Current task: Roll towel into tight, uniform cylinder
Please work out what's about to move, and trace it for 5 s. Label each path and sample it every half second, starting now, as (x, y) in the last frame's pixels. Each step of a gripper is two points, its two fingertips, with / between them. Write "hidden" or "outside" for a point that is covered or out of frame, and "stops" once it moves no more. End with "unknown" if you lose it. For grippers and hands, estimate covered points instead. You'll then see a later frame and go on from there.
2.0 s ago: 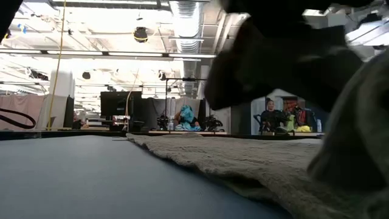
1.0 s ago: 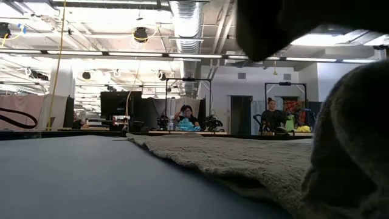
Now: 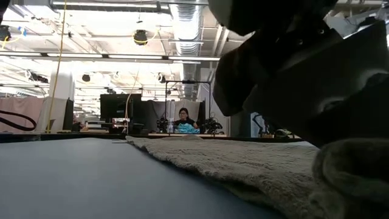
grey-brown woven towel: (292, 168) (287, 166) (285, 165) (284, 165) (283, 165) (283, 165) (283, 165) (283, 165) (283, 165) (285, 166) (288, 160)

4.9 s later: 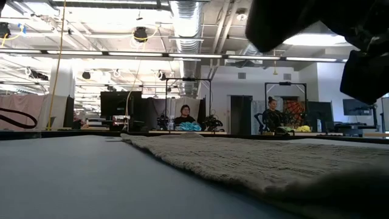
grey-brown woven towel: (286, 167) (298, 131) (292, 122) (292, 135) (294, 140) (297, 142) (294, 148) (289, 154) (293, 151) (293, 153) (288, 159)
left gripper: outside outside outside outside outside (386, 76)/(359, 91) (369, 96)/(335, 115) (351, 117)/(309, 141) (373, 93)/(336, 116) (387, 93)/(358, 111) (386, 118)/(362, 130)

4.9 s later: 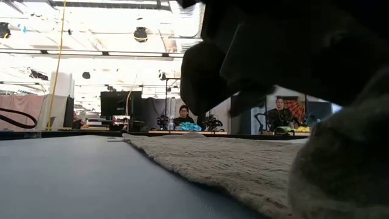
grey-brown woven towel: (289, 161) (287, 150) (286, 138) (275, 136) (271, 146) (274, 152) (275, 153) (279, 151) (290, 134) (291, 130) (289, 134)
left gripper: (388, 122)/(368, 131) (379, 104)/(339, 124) (371, 86)/(309, 118) (294, 83)/(223, 130) (236, 116)/(171, 150) (230, 136)/(174, 155) (230, 136)/(179, 152) (239, 128)/(185, 147) (261, 92)/(213, 121) (264, 84)/(218, 114) (263, 88)/(217, 116)
right gripper: outside outside outside outside outside outside (381, 117)/(358, 130) (388, 149)/(368, 149) outside outside outside

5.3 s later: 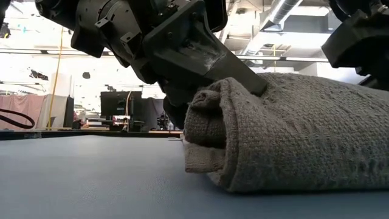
grey-brown woven towel: (289, 135) (307, 100) (296, 125) (286, 148) (280, 160) (276, 161) (271, 161) (272, 159) (266, 156) (264, 156) (264, 160)
left gripper: (262, 89)/(216, 117) (301, 33)/(261, 64) (278, 71)/(233, 98) (253, 106)/(206, 129) (223, 132)/(189, 147) (211, 140)/(176, 152) (200, 148)/(164, 157) (199, 142)/(167, 150) (175, 123)/(167, 116) (197, 44)/(159, 58) (156, 134)/(185, 121)

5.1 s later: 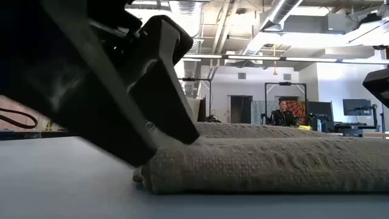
grey-brown woven towel: (264, 161) (267, 164) (270, 150) (268, 145) (253, 170) (255, 169) (255, 168) (267, 148) (263, 150) (255, 155) (255, 141)
left gripper: (145, 161)/(192, 140) (163, 207)/(202, 167) (191, 157)/(193, 147) (199, 127)/(182, 134) (148, 164)/(171, 149) (158, 162)/(176, 149) (160, 162)/(177, 149) (199, 135)/(178, 141) (176, 140)/(162, 142) (150, 140)/(143, 131) (198, 73)/(158, 70)

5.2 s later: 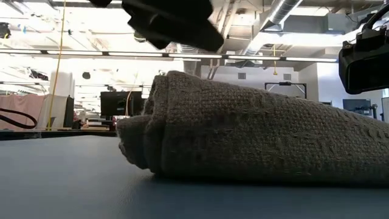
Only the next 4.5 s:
grey-brown woven towel: (255, 135) (255, 139) (254, 146) (253, 153) (252, 156) (252, 155) (252, 155) (251, 156) (249, 157) (245, 151)
left gripper: (218, 46)/(164, 46) (188, 129)/(191, 116) (183, 140)/(177, 130) (177, 151)/(162, 144) (173, 160)/(151, 156) (172, 159)/(150, 155) (171, 158)/(150, 155) (171, 158)/(150, 155) (168, 157)/(147, 154) (159, 136)/(142, 135)

